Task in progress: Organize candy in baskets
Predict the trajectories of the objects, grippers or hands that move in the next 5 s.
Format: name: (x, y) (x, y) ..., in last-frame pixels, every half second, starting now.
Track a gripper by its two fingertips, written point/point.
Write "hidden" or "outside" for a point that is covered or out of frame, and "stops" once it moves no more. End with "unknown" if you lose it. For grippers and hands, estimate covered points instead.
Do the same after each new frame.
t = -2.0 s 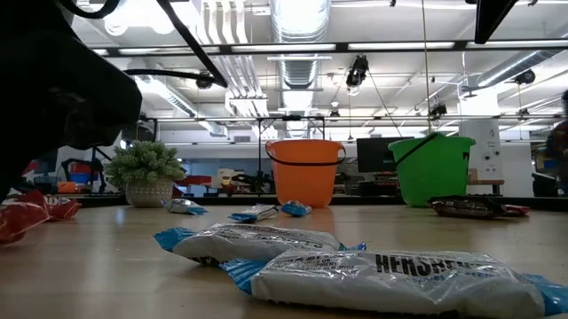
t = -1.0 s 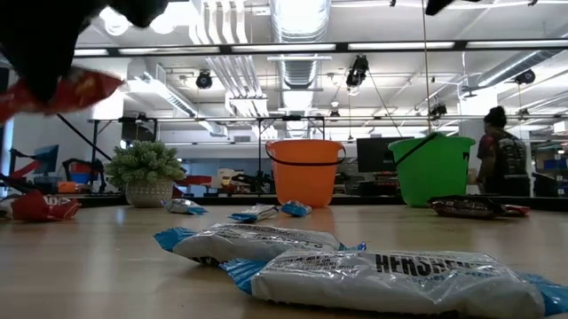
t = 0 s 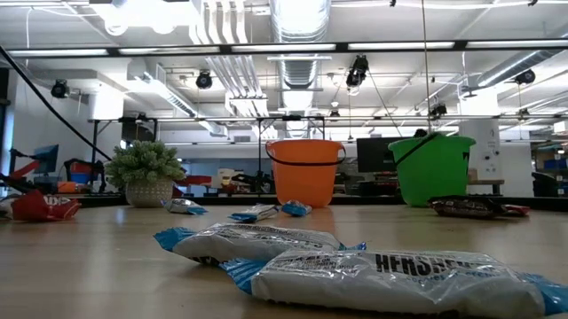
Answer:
red candy packet: hidden hidden hidden hidden hidden hidden hidden hidden hidden (354, 12) (375, 36)
robot's right gripper: outside outside outside outside outside outside outside outside outside (344, 11)/(345, 12) (369, 44)/(369, 44)

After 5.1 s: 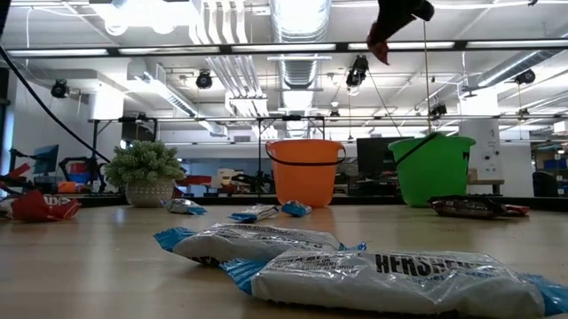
red candy packet: (380, 42) (406, 41) (445, 19) hidden hidden hidden hidden hidden hidden hidden hidden
robot's right gripper: (375, 45)/(375, 45) (401, 42)/(402, 43) (436, 21)/(436, 22) outside outside outside outside outside outside outside outside/(340, 9)

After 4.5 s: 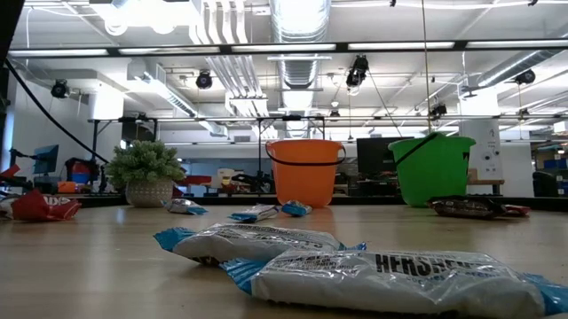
blue and white candy bar: (296, 208) (296, 208) (296, 208) (296, 208) (296, 208) (296, 208) (296, 208) (296, 208) (297, 208) (300, 192) (307, 154)
robot's right gripper: outside outside/(340, 9) (290, 60)/(303, 71) (282, 113)/(297, 121) (286, 133)/(302, 140) (287, 167)/(305, 173) (290, 196)/(309, 200) (291, 195)/(307, 199) (291, 211)/(307, 214) (296, 201)/(297, 201) (296, 123)/(297, 123)

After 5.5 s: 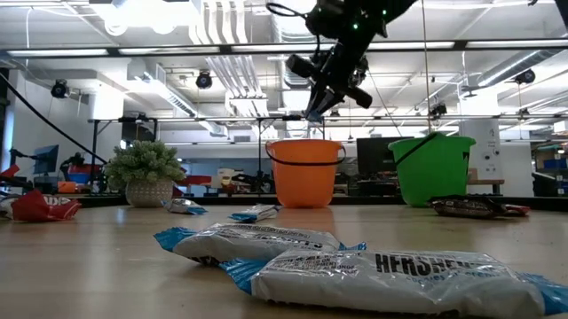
robot's left gripper: outside outside outside outside outside (128, 41)/(132, 30) (167, 50)/(165, 39) (195, 59)/(189, 52) (207, 19)/(201, 9) (200, 17)/(194, 9) (196, 20)/(188, 12)
robot's right gripper: (311, 117)/(311, 117) (307, 117)/(314, 120) (302, 113)/(314, 119) (306, 115)/(317, 121) (318, 84)/(328, 91) (347, 6)/(355, 19) (357, 9)/(365, 22) (370, 19)/(380, 31) (402, 51)/(415, 61) (428, 83)/(445, 91) (446, 130)/(466, 136)

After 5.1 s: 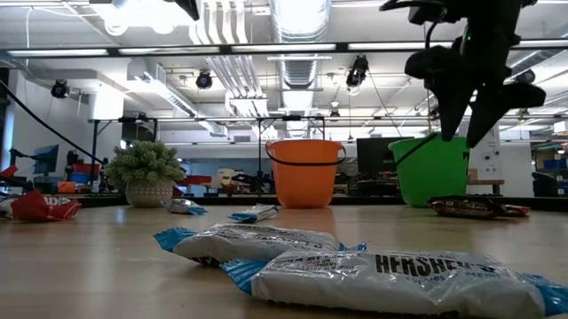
dark brown candy bar: (466, 206) (466, 206) (466, 206) (466, 206) (432, 155) (381, 77) (382, 73) (397, 85) (410, 93) (416, 105) hidden
robot's left gripper: (196, 20)/(188, 12) (196, 19)/(189, 11) (195, 19)/(189, 11) (195, 19)/(189, 11) (191, 23)/(185, 16) (179, 28)/(180, 21) (182, 33)/(184, 30) (198, 50)/(199, 55) (195, 65)/(198, 71) (179, 61)/(182, 66) (177, 59)/(180, 63)
robot's right gripper: (447, 138)/(467, 144) (450, 169)/(470, 174) (455, 195)/(474, 197) (468, 212)/(473, 212) (439, 167)/(440, 167) (375, 74)/(375, 74) (384, 76)/(385, 76) (398, 89)/(399, 89) (414, 95)/(415, 95) (419, 106)/(420, 106) (416, 113)/(425, 112)

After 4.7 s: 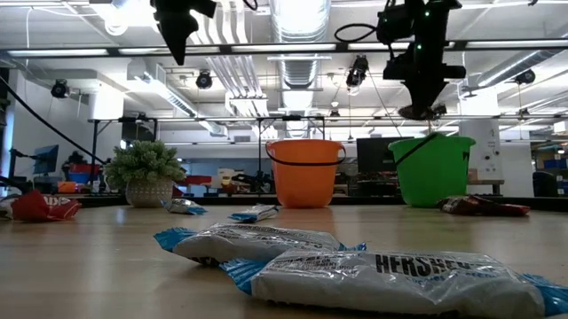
robot's left gripper: (177, 59)/(180, 64) (177, 59)/(179, 63) (177, 58)/(179, 63) (177, 60)/(181, 65) (177, 60)/(184, 53) (157, 39)/(172, 27) (109, 24)/(124, 5) (39, 50)/(55, 37) outside outside outside
robot's right gripper: (419, 113)/(423, 113) (413, 104)/(423, 104) (413, 99)/(423, 99) (413, 99)/(422, 99) (411, 95)/(420, 96) (421, 94)/(429, 95) (421, 94)/(429, 95) (421, 94)/(429, 95) (422, 89)/(431, 91) (425, 72)/(435, 76) (432, 55)/(441, 62)

